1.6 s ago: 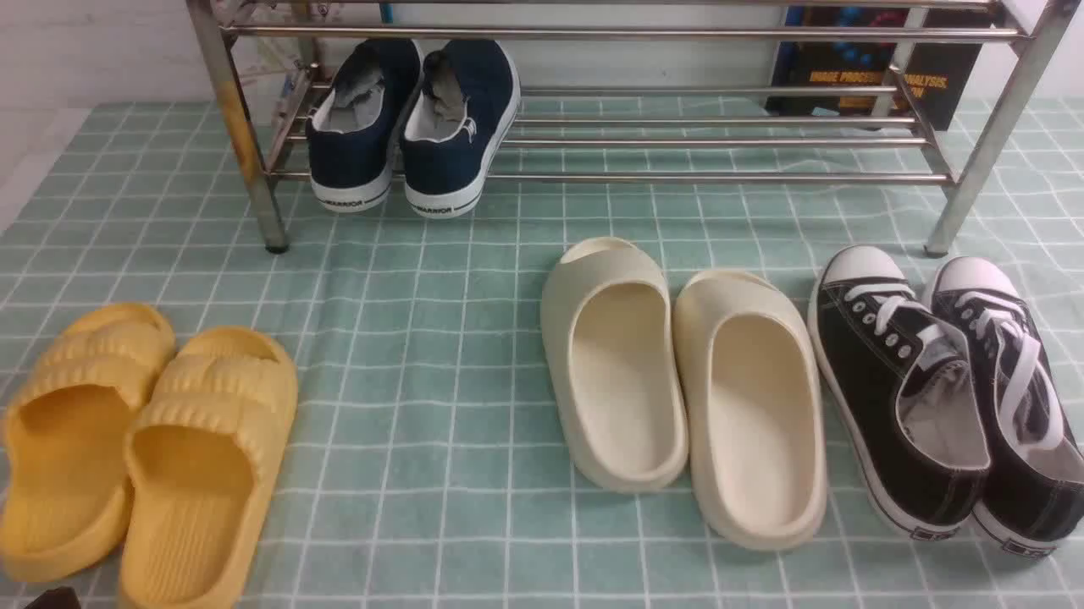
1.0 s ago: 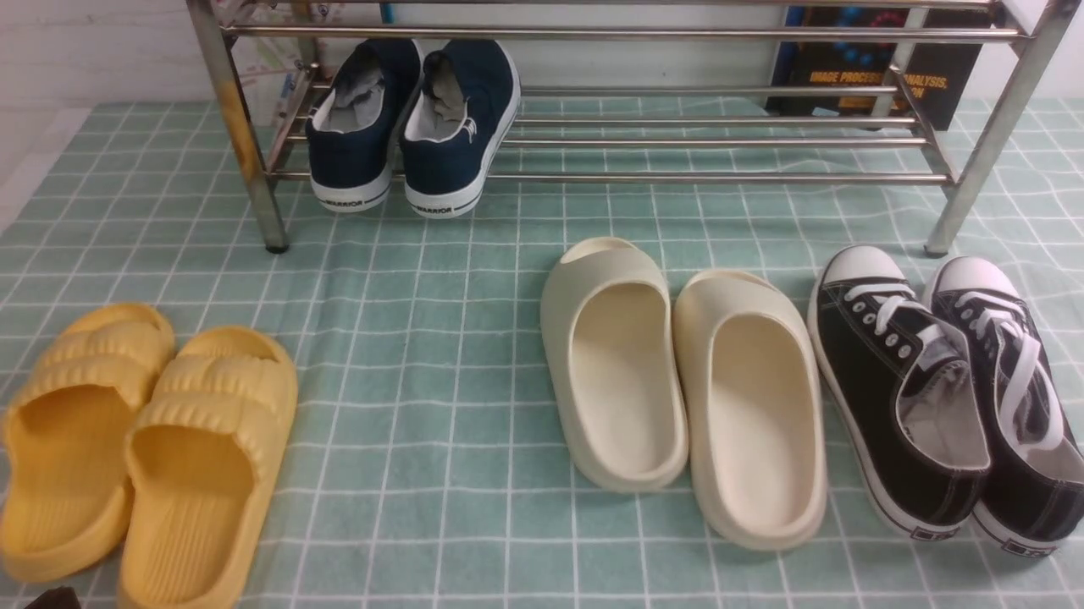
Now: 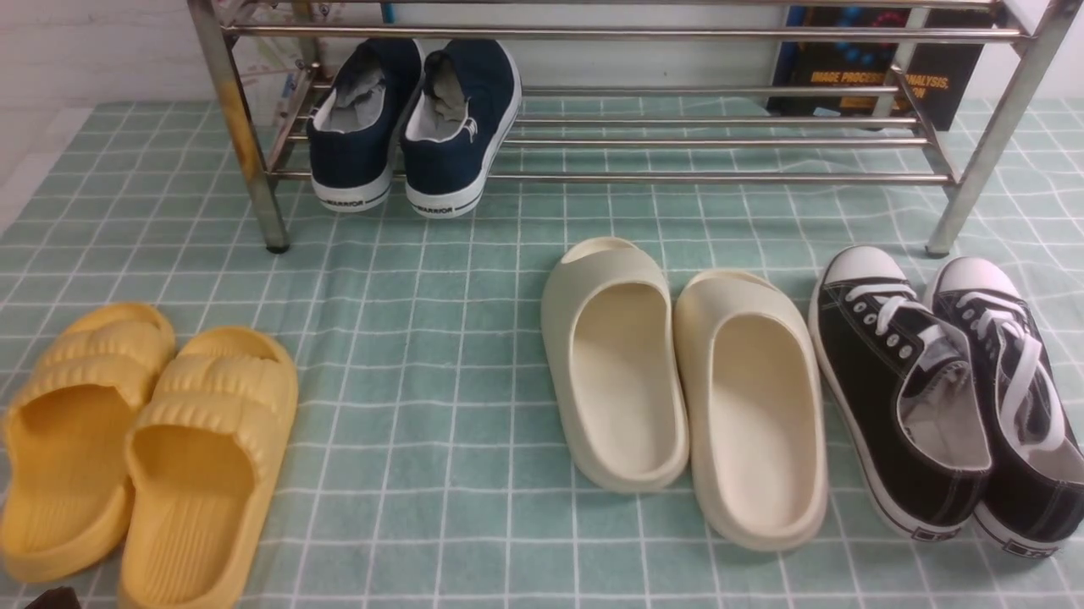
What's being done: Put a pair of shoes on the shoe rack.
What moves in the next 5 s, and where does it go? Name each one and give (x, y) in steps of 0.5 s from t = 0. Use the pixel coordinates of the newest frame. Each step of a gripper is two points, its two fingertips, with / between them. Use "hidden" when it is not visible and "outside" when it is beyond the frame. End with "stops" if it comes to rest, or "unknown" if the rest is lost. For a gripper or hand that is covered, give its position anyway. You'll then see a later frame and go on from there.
black canvas sneaker: (898, 391) (898, 391) (898, 391) (898, 391) (887, 335) (867, 242) (781, 184) (784, 156) (756, 140) (741, 127) (733, 124)
robot's right gripper: outside outside (997, 445)/(1012, 438) (879, 479)/(950, 446) (907, 449)/(910, 448) (861, 317)/(865, 315) (770, 241)/(774, 240) (772, 206)/(775, 205) (742, 187)/(745, 186) (728, 170)/(733, 167) (725, 150)/(774, 132)

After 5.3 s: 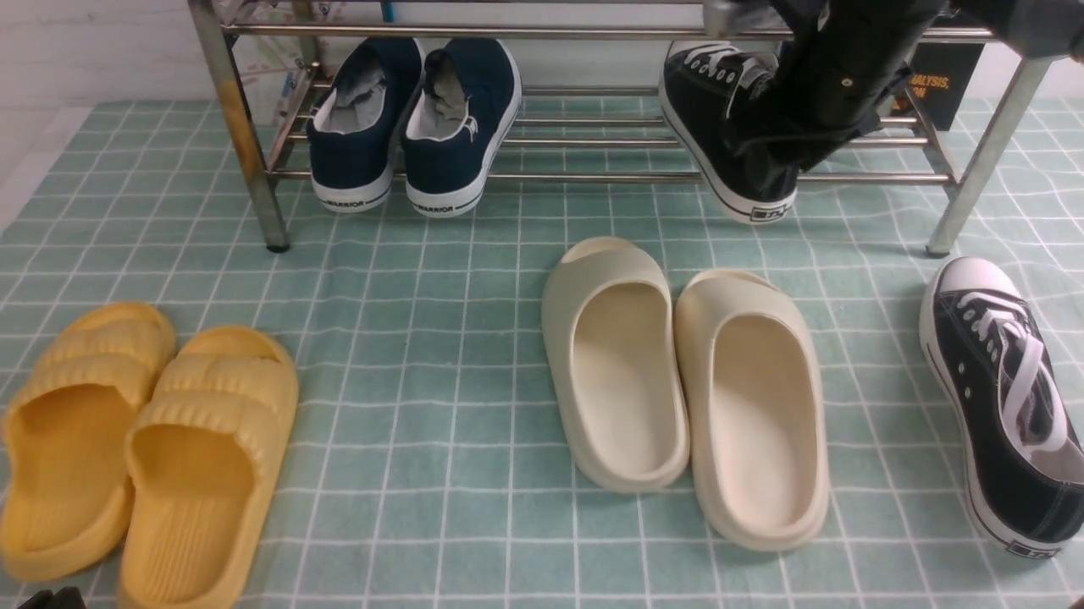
black canvas sneaker: (1004, 406) (1004, 406) (1004, 406) (1004, 406) (1004, 406) (1004, 406) (1004, 406) (998, 408) (971, 357) (920, 234) (875, 135)
robot's right gripper: (752, 178)/(795, 162) (773, 203)/(774, 203) (750, 208)/(750, 208) (751, 202)/(761, 198) (763, 121)/(823, 99) (958, 302)/(1020, 280) (958, 448)/(1019, 435) (953, 482)/(982, 477) (973, 386)/(976, 385) (923, 255)/(927, 254) (860, 174)/(862, 173)

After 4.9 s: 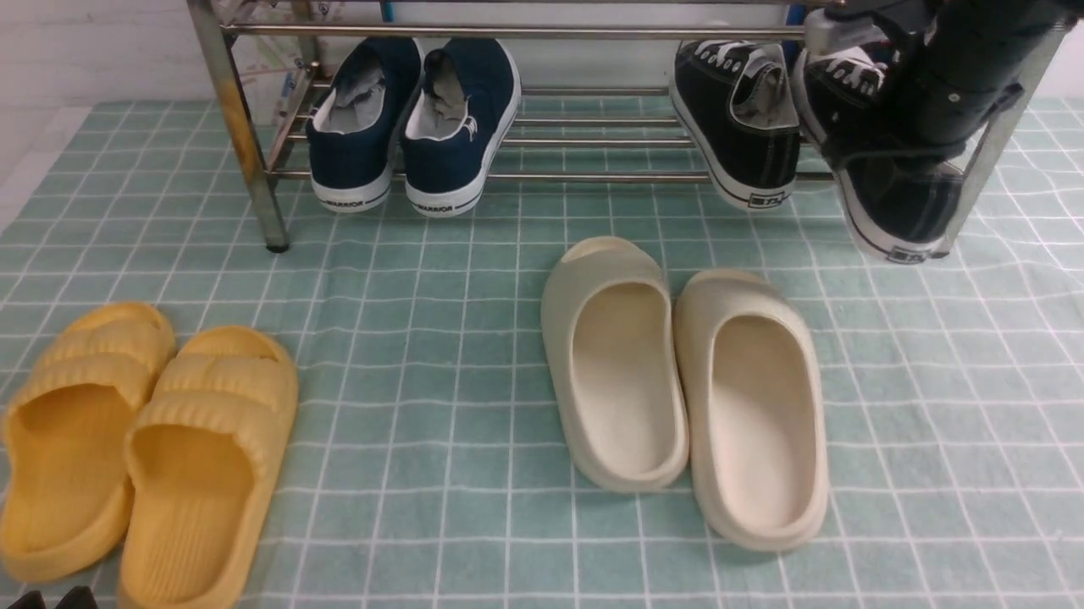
black canvas sneaker: (879, 135) (861, 133) (844, 130) stops
robot's right gripper: (873, 188)/(875, 187) (824, 155)/(826, 154) (811, 144)/(830, 138) (837, 97)/(887, 81) (867, 211)/(867, 211) (867, 196)/(868, 196) (851, 127)/(910, 112) (1067, 109)/(1082, 105) outside outside outside

